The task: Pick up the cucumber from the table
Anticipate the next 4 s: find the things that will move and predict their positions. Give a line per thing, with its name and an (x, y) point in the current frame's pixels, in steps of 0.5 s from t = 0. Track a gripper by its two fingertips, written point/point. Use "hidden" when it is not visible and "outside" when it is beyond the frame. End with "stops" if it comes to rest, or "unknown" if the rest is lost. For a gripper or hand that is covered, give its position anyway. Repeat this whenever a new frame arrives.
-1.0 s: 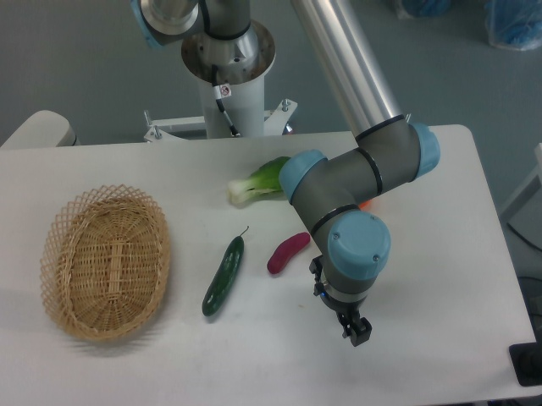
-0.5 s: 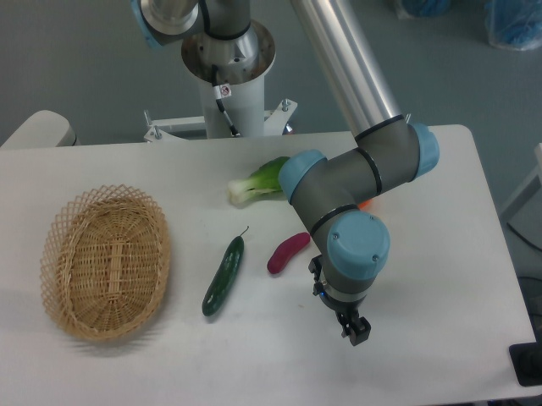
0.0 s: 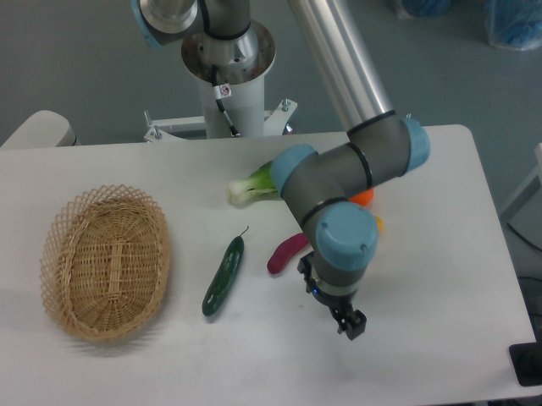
dark green cucumber: (224, 276) (224, 276) (224, 276) (224, 276) (229, 280) (234, 285) (257, 292) (296, 305) (323, 315)
gripper: (343, 329)/(312, 291) (303, 302)/(274, 266) (275, 290)/(245, 257) (251, 287)/(218, 259) (242, 290)/(211, 269) (228, 292)/(226, 290) (255, 299)/(252, 297) (296, 314)/(293, 312) (321, 323)/(319, 320)

